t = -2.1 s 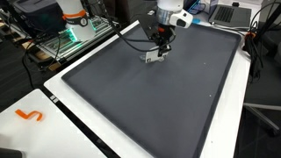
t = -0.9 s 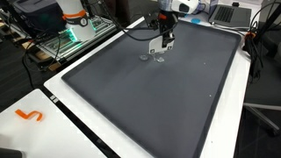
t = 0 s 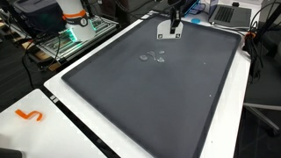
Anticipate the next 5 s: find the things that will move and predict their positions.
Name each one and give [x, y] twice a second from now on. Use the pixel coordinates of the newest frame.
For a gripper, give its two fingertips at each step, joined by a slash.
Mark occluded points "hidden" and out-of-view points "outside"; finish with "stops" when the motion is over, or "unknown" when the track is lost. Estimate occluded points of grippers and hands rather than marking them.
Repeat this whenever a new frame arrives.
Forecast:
white scraper with markers: [170, 30] [173, 26] [173, 25] [176, 17] [176, 9] [178, 6] [181, 5] [183, 5] [184, 4] [185, 7] [186, 9]
gripper: [172, 33]/[172, 33] [176, 30]/[175, 29] [176, 29]/[176, 29] [178, 20]/[178, 20] [179, 12]/[179, 12] [181, 9]/[180, 9] [184, 8]/[184, 8] [187, 7]/[186, 7] [188, 6]/[188, 6] [190, 7]/[190, 7] [192, 11]/[192, 11]

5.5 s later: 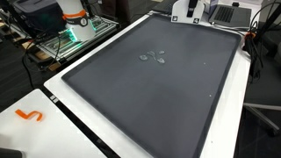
white scraper with markers: [187, 12] [185, 14] [186, 14] [181, 16] [175, 21] [170, 23] [165, 25] [160, 27] [159, 26] [158, 25] [157, 24]
gripper: [189, 17]/[189, 17] [187, 19]/[187, 19] [189, 18]/[189, 17] [184, 19]/[184, 18] [178, 23]/[178, 22] [171, 28]/[171, 27] [166, 29]/[166, 28] [162, 30]/[162, 29] [161, 29]/[161, 28] stops

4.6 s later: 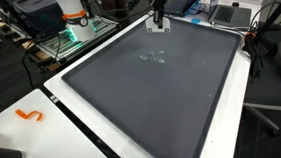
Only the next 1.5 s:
white scraper with markers: [158, 25] [157, 23] [155, 20] [155, 15]
gripper: [160, 28]/[160, 28] [160, 28]/[160, 27] [157, 24]/[157, 24] [156, 18]/[156, 18]

